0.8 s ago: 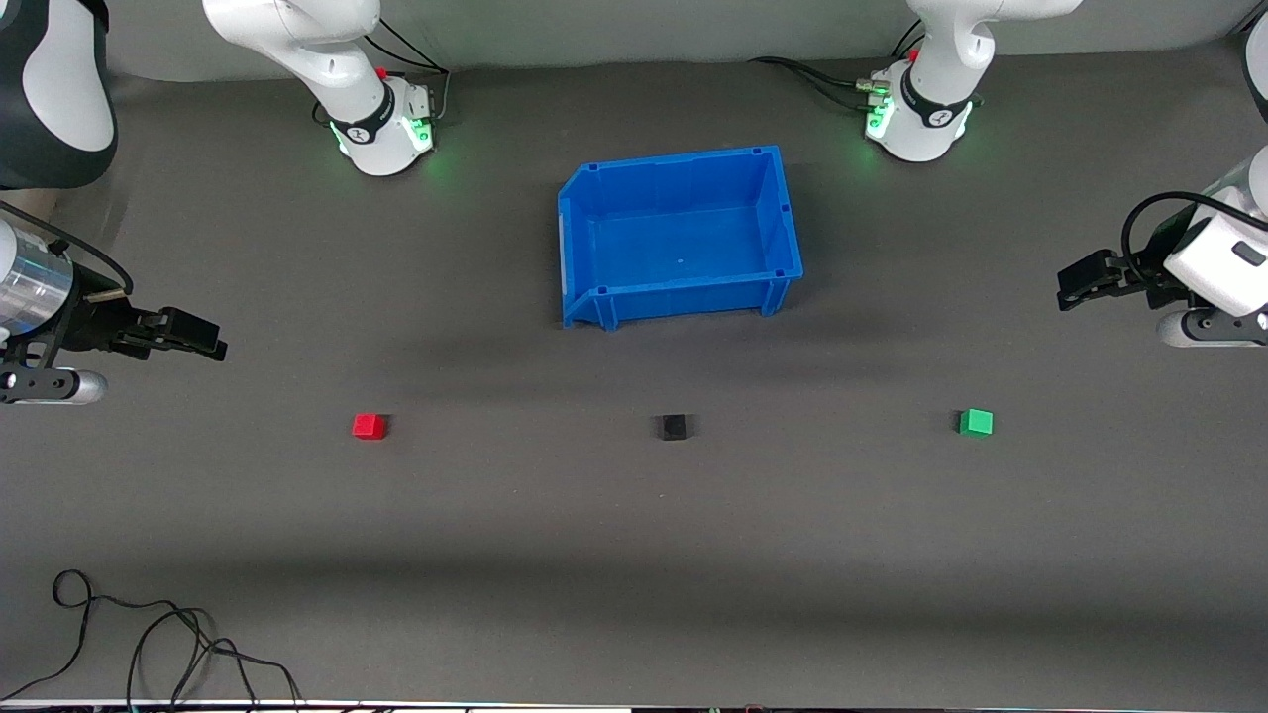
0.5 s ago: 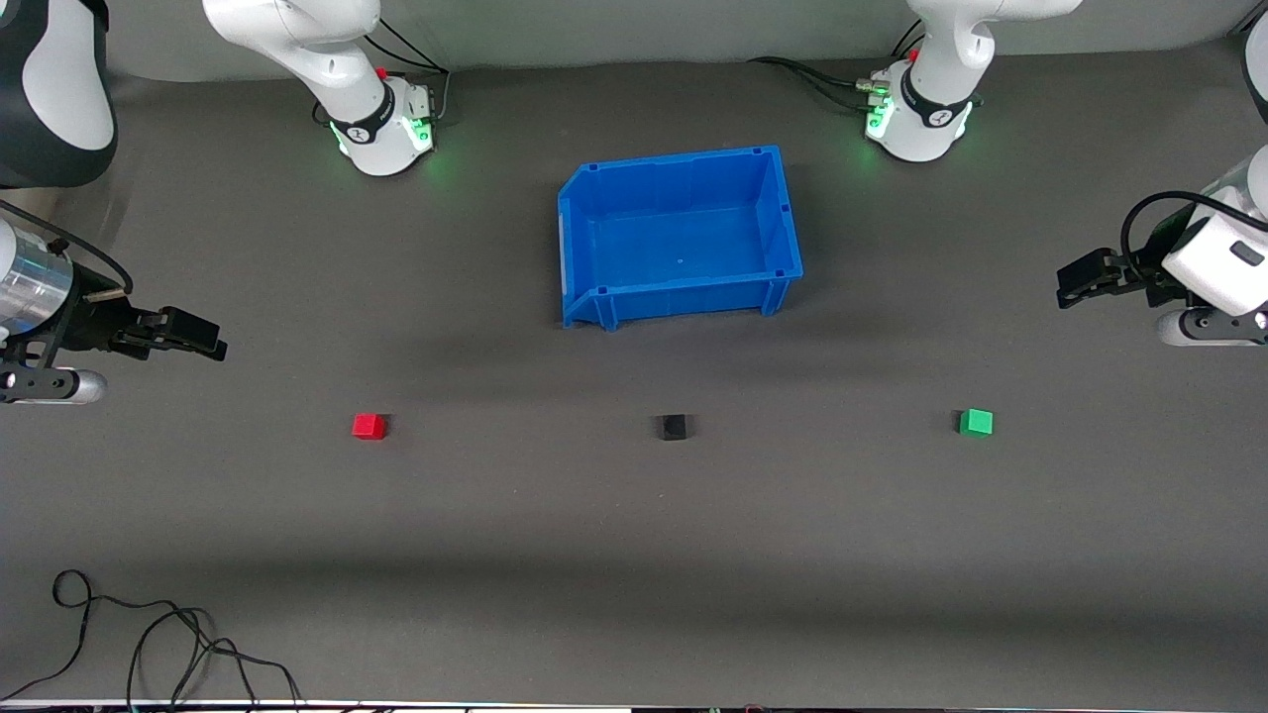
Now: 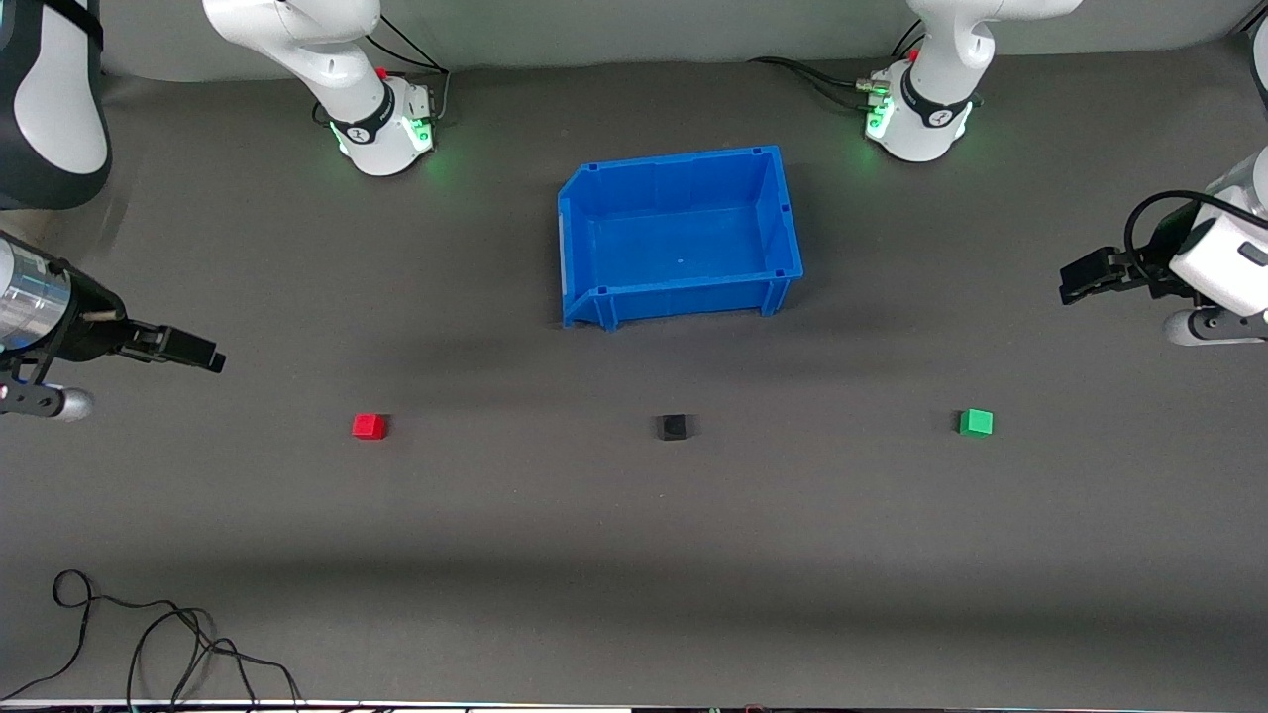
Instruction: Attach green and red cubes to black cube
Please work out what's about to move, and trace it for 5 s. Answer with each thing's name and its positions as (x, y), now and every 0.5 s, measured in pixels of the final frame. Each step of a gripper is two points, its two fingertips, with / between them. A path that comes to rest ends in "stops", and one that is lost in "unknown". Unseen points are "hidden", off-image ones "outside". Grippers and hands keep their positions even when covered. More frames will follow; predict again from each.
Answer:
red cube: (368, 426) (368, 426) (368, 426) (368, 426) (368, 426) (368, 426) (368, 426) (368, 426) (368, 425) (367, 425) (432, 423)
green cube: (975, 422) (975, 422) (975, 422) (975, 422) (975, 422) (975, 422) (975, 420) (975, 433) (921, 450) (810, 441) (731, 433)
robot's left gripper: (1067, 297)/(1148, 291) (1067, 325)/(1120, 276) (1127, 378)/(1128, 307) (1078, 422)/(1069, 357) (1026, 440)/(1015, 383) (995, 443)/(990, 391) (981, 440)/(978, 392) (980, 438)/(978, 418) (933, 474)/(928, 451) (801, 455)/(798, 434) (726, 446)/(723, 426)
robot's right gripper: (157, 355)/(221, 364) (197, 366)/(244, 398) (257, 380)/(276, 438) (313, 399)/(322, 455) (343, 400)/(352, 450) (364, 401)/(372, 444) (356, 405)/(364, 442) (357, 407)/(365, 442) (363, 408)/(369, 440) (363, 416)/(367, 438) (423, 411)/(428, 434)

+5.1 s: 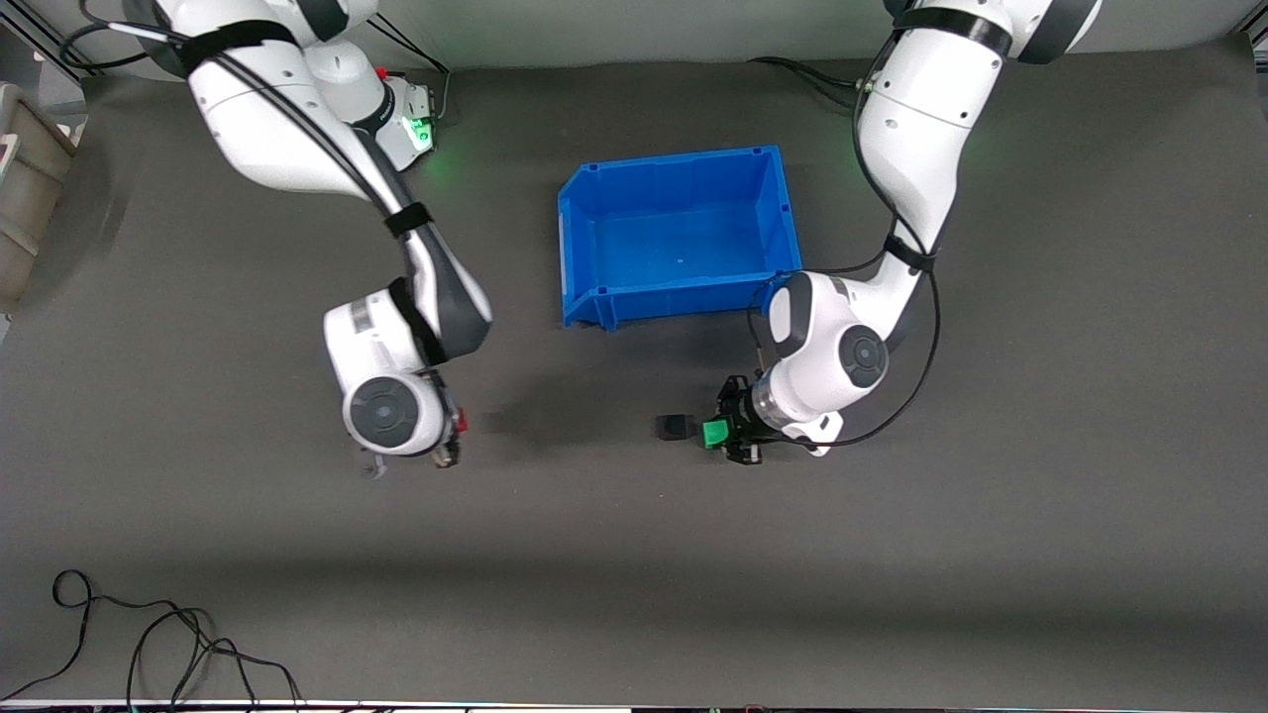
red cube: (454, 422) (560, 443) (634, 435) (643, 433) stops
robot's left gripper: (715, 446)/(712, 426) (701, 443)/(697, 423) (694, 441)/(690, 421) (694, 439)/(690, 420) (690, 443)/(686, 422) (701, 460)/(690, 409) (801, 481)/(795, 424) (961, 452)/(978, 396) (1036, 380)/(1087, 344) (1044, 339)/(1119, 334) (1073, 318)/(1156, 323)
robot's right gripper: (448, 408)/(453, 431) (557, 431)/(561, 454) (631, 424)/(634, 447) (640, 418)/(641, 441) (643, 420)/(644, 442) (645, 425)/(646, 448) (641, 421)/(641, 474) (500, 443)/(522, 501) (286, 420)/(325, 465) (129, 374)/(193, 388) (156, 378)/(225, 380)

